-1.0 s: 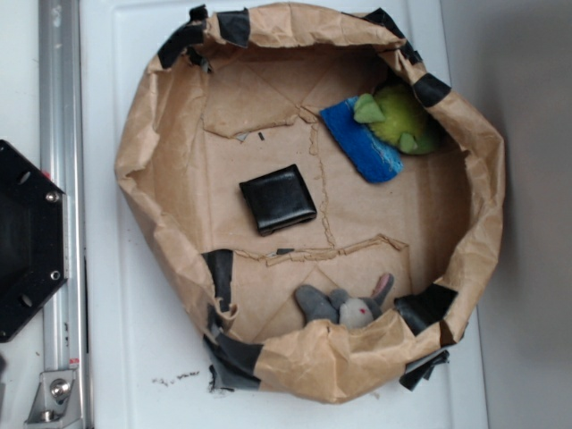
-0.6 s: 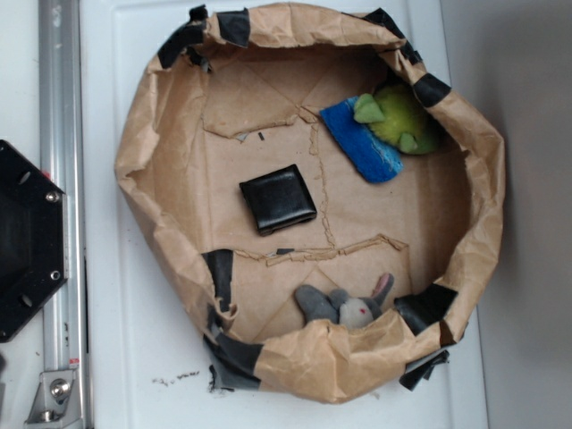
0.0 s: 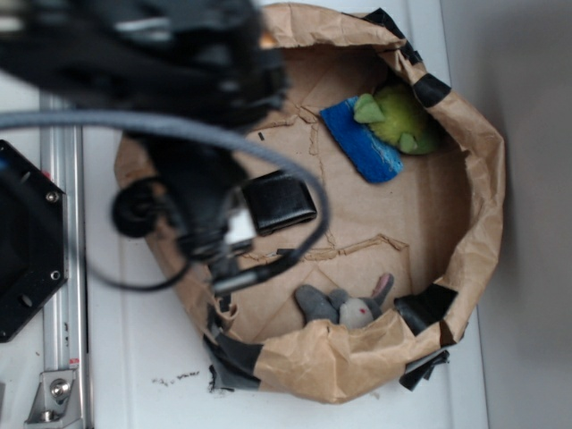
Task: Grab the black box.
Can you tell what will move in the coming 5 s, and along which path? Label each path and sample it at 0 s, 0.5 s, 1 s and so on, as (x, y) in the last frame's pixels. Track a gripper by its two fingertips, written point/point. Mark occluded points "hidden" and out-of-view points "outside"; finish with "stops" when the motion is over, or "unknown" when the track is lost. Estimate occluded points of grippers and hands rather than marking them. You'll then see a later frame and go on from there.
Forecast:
robot's right gripper: (191, 122)/(223, 236) (280, 154)/(311, 239) (281, 155)/(313, 238) (263, 185)/(296, 262) (241, 181)/(280, 253) (249, 149)/(288, 220) (264, 158)/(298, 226) (281, 187)/(311, 253) (276, 207)/(304, 266) (274, 161)/(306, 226) (313, 93)/(341, 173)

